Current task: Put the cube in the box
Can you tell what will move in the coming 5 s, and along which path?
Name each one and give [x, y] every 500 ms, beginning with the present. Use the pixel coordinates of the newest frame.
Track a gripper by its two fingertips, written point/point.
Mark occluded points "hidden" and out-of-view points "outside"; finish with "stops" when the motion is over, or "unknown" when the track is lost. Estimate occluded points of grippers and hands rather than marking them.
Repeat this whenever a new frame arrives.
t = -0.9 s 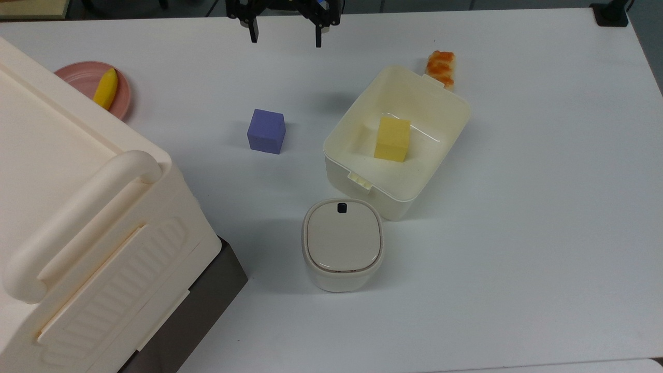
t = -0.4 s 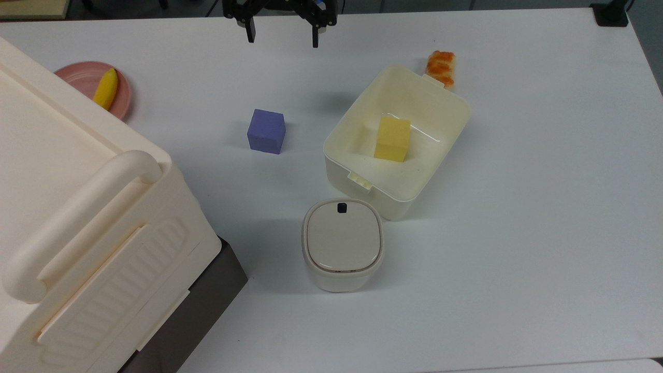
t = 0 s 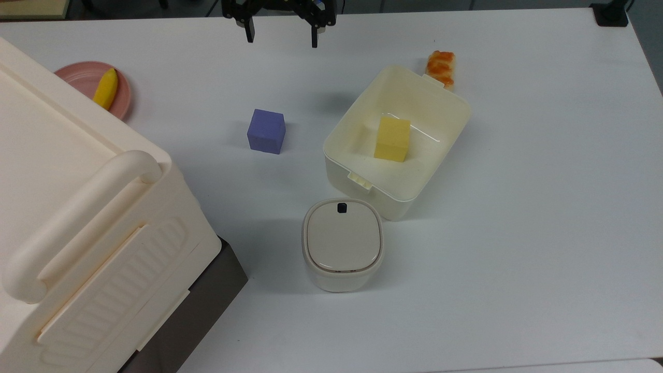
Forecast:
purple cube: [266, 132] [266, 132] [266, 132] [266, 132] [266, 132] [266, 132] [266, 132] [266, 132] [267, 132] [267, 134] [278, 140]
gripper: [253, 39]/[311, 43] [251, 39]/[309, 44] [250, 39]/[308, 44] [246, 82]/[298, 88] [211, 82]/[258, 91] [223, 101]/[269, 107] [240, 127]/[284, 131] [242, 129]/[285, 134] [248, 129]/[288, 133] [255, 132]/[281, 135] [261, 139]/[291, 144]

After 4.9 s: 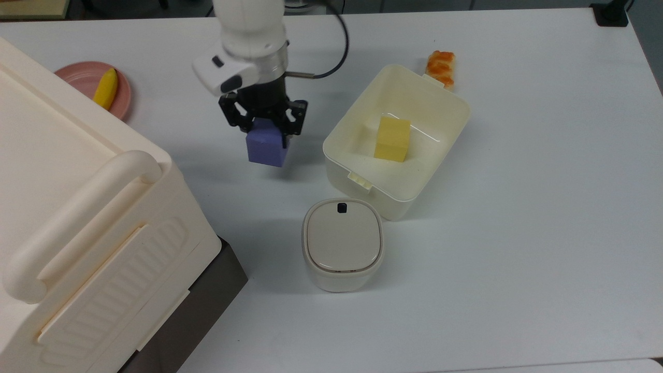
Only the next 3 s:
purple cube: [267, 141] [320, 136] [361, 149] [382, 176] [393, 178] stops
gripper: [253, 140]/[282, 144] [314, 136]/[345, 140] [354, 131]/[386, 132] [362, 123]/[415, 123] [325, 106]/[377, 107] [223, 71]/[276, 85] [213, 70]/[266, 84]

